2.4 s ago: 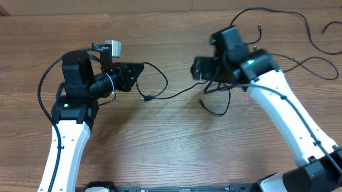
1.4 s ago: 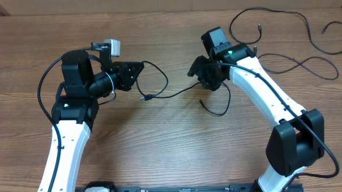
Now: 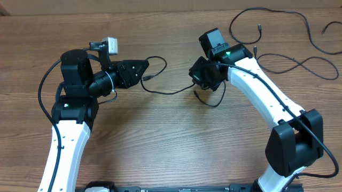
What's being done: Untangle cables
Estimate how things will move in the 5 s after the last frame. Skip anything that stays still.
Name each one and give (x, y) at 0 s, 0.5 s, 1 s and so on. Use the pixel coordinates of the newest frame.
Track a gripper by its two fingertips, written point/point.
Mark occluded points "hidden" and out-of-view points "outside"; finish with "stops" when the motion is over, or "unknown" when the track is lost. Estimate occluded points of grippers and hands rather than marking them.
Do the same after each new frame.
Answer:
short black USB cable: (181, 85) (198, 92) (240, 90) (281, 97) (307, 105) (304, 100) (304, 100) (302, 102) (300, 104) stops
robot's right gripper: (196, 83)/(196, 83) (215, 64)/(215, 64) (261, 50)/(261, 50) outside outside outside outside outside (336, 97)/(337, 99) (321, 93)/(333, 108) outside

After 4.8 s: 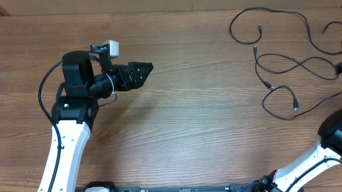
robot's right gripper: (341, 74)/outside outside (327, 99)/(327, 99) outside outside (332, 106)/(332, 106) outside (335, 101)/(335, 101) (337, 100)/(337, 100) outside (337, 98)/(337, 98)

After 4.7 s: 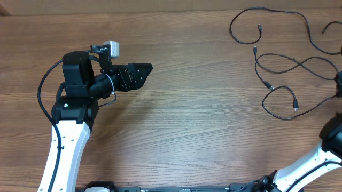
short black USB cable: (300, 105) (300, 105) (300, 105) (300, 105) (300, 105) (300, 105) (300, 105) (299, 105) (297, 105) (300, 107) (305, 110)
robot's right gripper: (339, 97)/(339, 97) (334, 100)/(334, 100) (328, 103)/(328, 103) outside (305, 86)/(305, 86) (273, 96)/(273, 96) (258, 104)/(258, 104) (264, 101)/(264, 101) (257, 100)/(258, 101) (263, 103)/(263, 103) (285, 95)/(286, 96)

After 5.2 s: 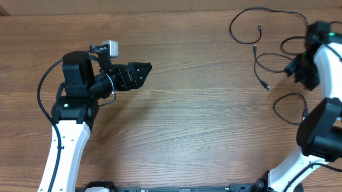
short black USB cable: (306, 110) (306, 110) (306, 110) (306, 110) (306, 110) (305, 108) (305, 106) (304, 104) stops
robot's right gripper: (291, 78)/(306, 88) (336, 85)/outside outside outside outside outside outside (337, 87)/(338, 89) (341, 81)/outside outside (338, 90)/(338, 90)

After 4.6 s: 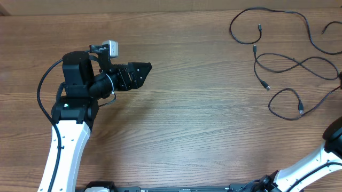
robot's right gripper: (341, 89)/(341, 89) (338, 90)/(338, 90) outside outside (339, 90)/(339, 90) (341, 87)/(341, 87) (340, 89)/(340, 89) (339, 88)/(339, 88) (330, 92)/(330, 92) (338, 91)/(338, 91) outside

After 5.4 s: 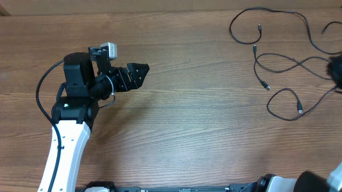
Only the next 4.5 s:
robot's right gripper: (326, 73)/(326, 73) (286, 90)/(296, 97) (270, 100)/(298, 119) (270, 100)/(297, 118) (265, 95)/(293, 108) (253, 109)/(282, 108) (244, 118)/(274, 110) (239, 114)/(268, 103) (235, 113)/(264, 103) (233, 115)/(261, 104)

